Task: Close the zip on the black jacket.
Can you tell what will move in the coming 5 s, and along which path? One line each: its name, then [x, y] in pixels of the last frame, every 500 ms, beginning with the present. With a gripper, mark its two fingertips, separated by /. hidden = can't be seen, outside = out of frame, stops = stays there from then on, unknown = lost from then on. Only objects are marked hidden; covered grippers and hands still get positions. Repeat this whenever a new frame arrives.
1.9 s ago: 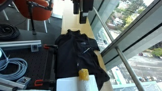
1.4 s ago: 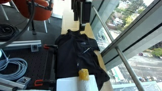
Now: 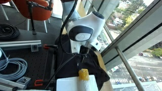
jacket zipper pull: [78, 64] [78, 64] [78, 64] [78, 65] [78, 64] [77, 63] [77, 61] [76, 56] [75, 48] [74, 42] [73, 37]
gripper: [82, 62]/[79, 53] [81, 64]/[79, 55] [80, 65]/[78, 56] [79, 67]/[78, 60] [78, 67]/[77, 65] [78, 65]/[78, 64] [78, 61]/[77, 60] [77, 55]/[76, 54] [76, 48]/[75, 47] [74, 42]/[74, 41] [74, 35]/[74, 35]

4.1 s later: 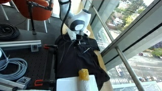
jacket zipper pull: [75, 47] [74, 40] [73, 36] [73, 33] [73, 33] [74, 32] [74, 32] [73, 33] [73, 34] stops
gripper: [75, 46]/[75, 45] [74, 40]/[73, 39] [74, 34]/[73, 34] [73, 31]/[73, 30] [73, 31]/[73, 31] [75, 31]/[74, 30] [75, 31]/[74, 30] [72, 33]/[72, 32] [74, 34]/[73, 33] [74, 36]/[71, 33] [78, 37]/[74, 32]

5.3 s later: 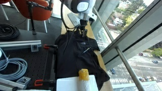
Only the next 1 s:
gripper: [82, 38]/[77, 31] [86, 35]/[82, 27] [86, 31]/[80, 23]

